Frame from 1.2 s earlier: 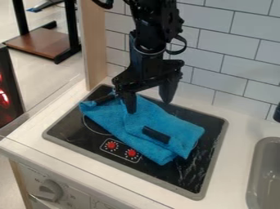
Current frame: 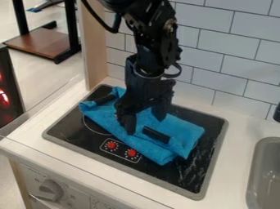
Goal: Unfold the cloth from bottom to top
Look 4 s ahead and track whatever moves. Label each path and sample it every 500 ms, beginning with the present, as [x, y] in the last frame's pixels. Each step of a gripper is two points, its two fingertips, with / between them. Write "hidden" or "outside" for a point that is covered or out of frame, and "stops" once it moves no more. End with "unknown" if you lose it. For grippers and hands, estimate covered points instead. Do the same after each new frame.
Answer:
blue cloth: [144, 125] [144, 125] [144, 126] [145, 125] [150, 122] [152, 120] stops
black robot gripper: [131, 134]/[161, 121] [135, 140]/[159, 129] [140, 142]/[156, 135] [150, 135]/[157, 132] [172, 109]/[178, 107] [185, 104]/[191, 101] [193, 110]/[198, 107] [190, 113]/[204, 105] [191, 101]/[216, 85]

